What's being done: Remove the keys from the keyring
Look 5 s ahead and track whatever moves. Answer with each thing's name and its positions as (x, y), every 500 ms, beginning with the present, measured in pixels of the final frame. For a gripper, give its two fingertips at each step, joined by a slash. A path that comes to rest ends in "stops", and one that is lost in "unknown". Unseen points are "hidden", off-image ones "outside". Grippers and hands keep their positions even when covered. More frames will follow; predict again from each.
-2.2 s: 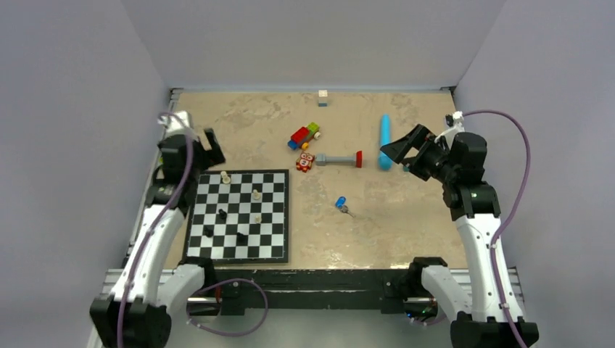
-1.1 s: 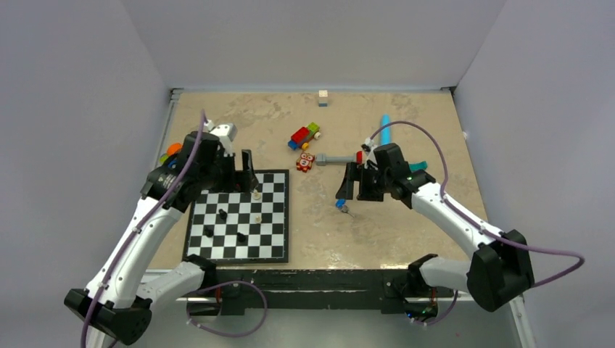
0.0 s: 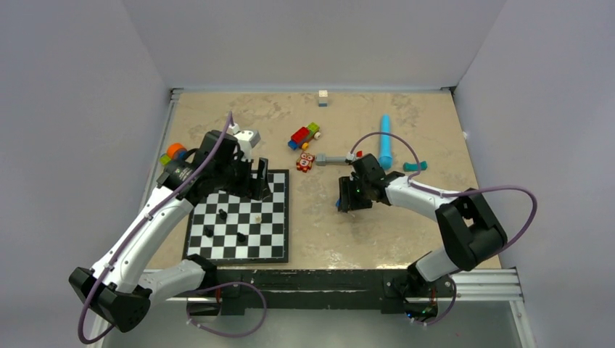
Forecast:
keyring with keys and blue tag: (343, 206) (342, 206) (341, 206) (333, 183) (326, 172) (325, 163) (318, 140) (314, 137) (318, 142) (321, 149) (324, 157)
robot's left gripper: (245, 187)/(269, 193) (246, 188)/(270, 194) (247, 186)/(270, 193) (259, 169)/(280, 178) (288, 149)/(297, 162) (299, 150)/(305, 161) (294, 143)/(306, 161) (298, 136)/(319, 165) (284, 109)/(303, 146) (306, 137)/(316, 171) (315, 142)/(321, 170)
robot's right gripper: (339, 209)/(351, 208) (343, 210)/(346, 210) (344, 210)/(344, 210) (337, 182)/(337, 182) (333, 168)/(333, 168) (330, 164)/(331, 163) (324, 131)/(324, 131) (322, 130)/(322, 130) (323, 135)/(323, 135) (330, 146)/(330, 146) (331, 150)/(331, 150)

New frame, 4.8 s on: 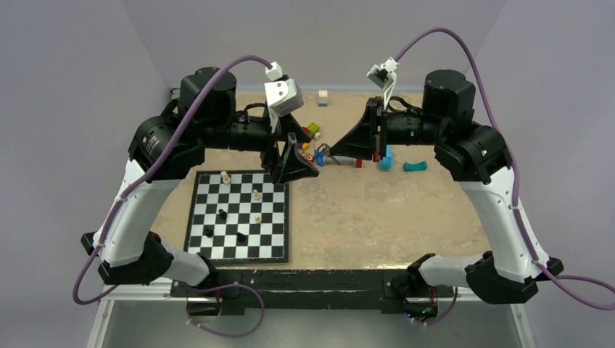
robot's left gripper: (311, 141)/(319, 171) (321, 144)/(327, 167) (326, 150)/(328, 158) (326, 155)/(326, 155) (327, 151)/(327, 151) (327, 146)/(327, 146) (322, 132)/(331, 151) (316, 132)/(323, 145) (325, 142)/(328, 148) (324, 141)/(327, 146) (325, 142)/(325, 142)

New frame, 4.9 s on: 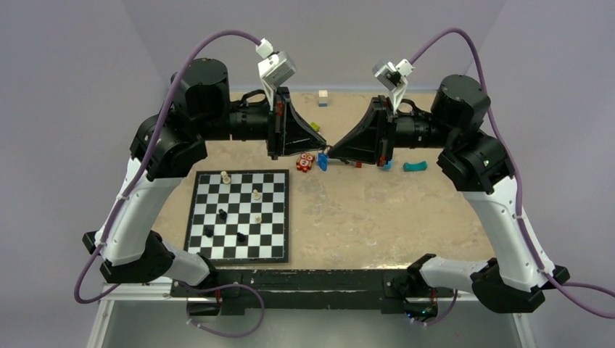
keyring with keys and blue tag: (326, 159) (326, 152) (326, 142) (327, 137) (324, 138) (321, 140) (322, 148) (315, 152) (310, 156) stops
robot's left gripper: (325, 143)/(325, 143) (325, 138)/(325, 138) (323, 126)/(323, 126) (325, 120)/(325, 120) (312, 116)/(327, 131) (284, 119)/(300, 151) (300, 121)/(314, 148) (301, 126)/(304, 145) (299, 132)/(303, 148) (305, 132)/(308, 143) (310, 138)/(313, 146)
robot's right gripper: (330, 151)/(330, 150) (329, 146)/(329, 145) (328, 134)/(328, 134) (330, 129)/(330, 129) (329, 125)/(329, 125) (325, 134)/(325, 134) (325, 140)/(325, 140) (312, 141)/(312, 140) (313, 148)/(313, 147) stops

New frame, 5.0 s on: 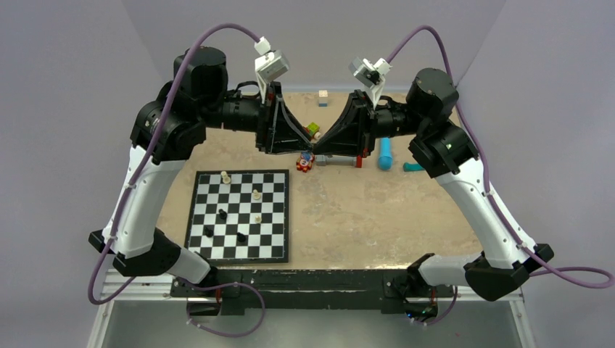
keyring with keys and blue tag: (308, 155) (309, 156) (308, 150) (308, 149) (308, 150) (310, 152) (313, 155) (313, 154) (313, 151) (312, 148) (311, 139)
robot's left gripper: (311, 138)/(313, 146) (312, 143)/(312, 143) (314, 134)/(314, 134) (311, 133)/(311, 133) (309, 123)/(314, 142) (297, 124)/(302, 140) (308, 132)/(312, 143) (311, 135)/(314, 143) (315, 140)/(315, 140) (314, 137)/(314, 137) (313, 128)/(313, 128)
robot's right gripper: (313, 148)/(313, 148) (315, 153)/(312, 143) (312, 143)/(310, 137) (312, 140)/(311, 136) (311, 137)/(311, 137) (319, 146)/(318, 145) (319, 146)/(319, 146) (318, 145)/(318, 145) (318, 145)/(318, 145) (317, 141)/(317, 141) (315, 133)/(315, 133)

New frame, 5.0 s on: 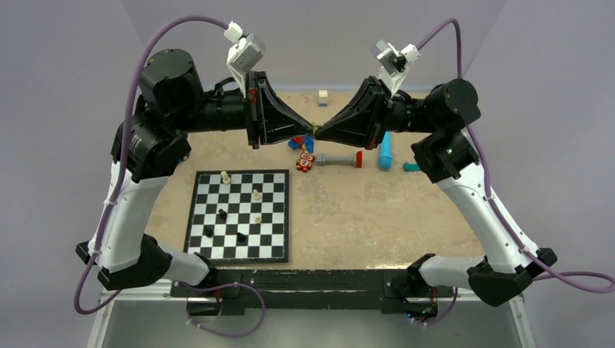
keyring with keys and blue tag: (311, 140) (309, 126) (306, 116) (306, 113) (306, 116) (306, 128) (314, 158) (313, 166) (313, 167) (312, 165) (311, 162)
robot's left gripper: (313, 128)/(313, 128) (312, 110)/(312, 110) (308, 100)/(308, 100) (309, 99)/(309, 99) (308, 102)/(308, 102) (294, 107)/(311, 131) (272, 119)/(293, 139) (279, 137)/(297, 155) (297, 140)/(307, 156) (305, 146)/(311, 156) (310, 149)/(313, 153)
robot's right gripper: (316, 133)/(315, 133) (312, 116)/(311, 116) (309, 106)/(309, 106) (309, 107)/(307, 101) (308, 107)/(308, 107) (308, 120)/(308, 120) (316, 153)/(316, 153) (316, 158)/(316, 157) (316, 161)/(316, 161) (316, 155)/(316, 155) (313, 153)/(313, 153)

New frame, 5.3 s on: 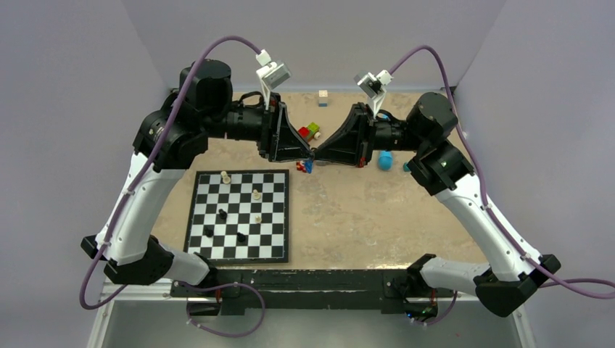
keyring with keys and blue tag: (310, 162) (311, 160) (312, 160) (313, 160) (313, 158) (312, 156) (310, 157) (310, 159) (311, 151) (311, 136) (309, 130)
robot's left gripper: (309, 147)/(314, 154) (310, 145)/(312, 148) (309, 142)/(311, 145) (309, 141)/(311, 144) (310, 142)/(311, 144) (312, 144)/(312, 144) (311, 144)/(311, 144) (311, 149)/(311, 149) (314, 144)/(314, 144) (314, 122)/(314, 122) (310, 117)/(314, 123)
robot's right gripper: (313, 153)/(313, 153) (313, 153)/(313, 152) (315, 153)/(315, 152) (316, 152)/(316, 152) (315, 151)/(315, 150) (314, 149)/(314, 149) (313, 148)/(313, 148) (312, 152)/(312, 151) (313, 147)/(313, 147) (312, 125)/(311, 125) (312, 120)/(312, 120)

